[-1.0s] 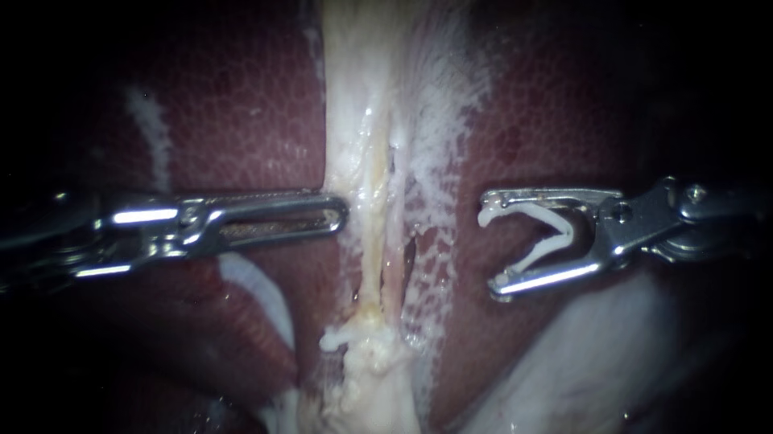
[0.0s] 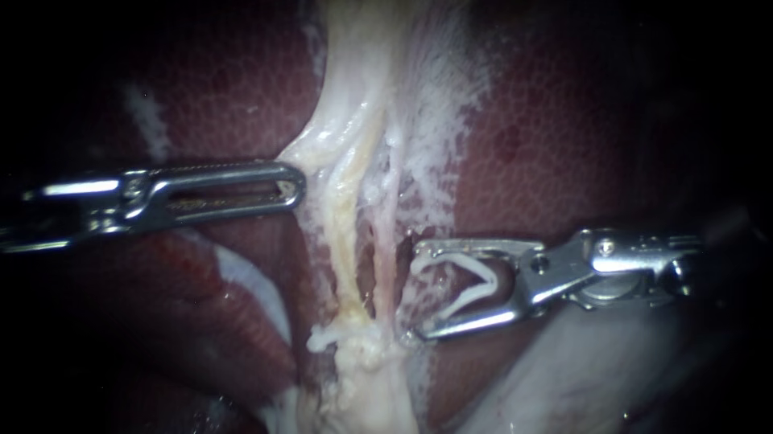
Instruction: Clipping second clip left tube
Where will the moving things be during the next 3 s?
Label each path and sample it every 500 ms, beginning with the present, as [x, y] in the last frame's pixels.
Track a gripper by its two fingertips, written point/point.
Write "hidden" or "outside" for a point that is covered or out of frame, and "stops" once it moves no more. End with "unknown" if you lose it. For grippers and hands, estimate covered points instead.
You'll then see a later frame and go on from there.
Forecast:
white surgical clip: [453, 289] [411, 303] [373, 314] [350, 325] [322, 331] [319, 334] [316, 336]
yellowish duct with tissue: [344, 207] [341, 208] [337, 210] [332, 210] [328, 210] stops
right gripper: [415, 247]/[405, 335] [377, 263]/[374, 345] [349, 277]/[337, 355] [326, 285]/[311, 365] [285, 292]/[289, 365] [280, 306]/[283, 357] [275, 320]/[277, 349]

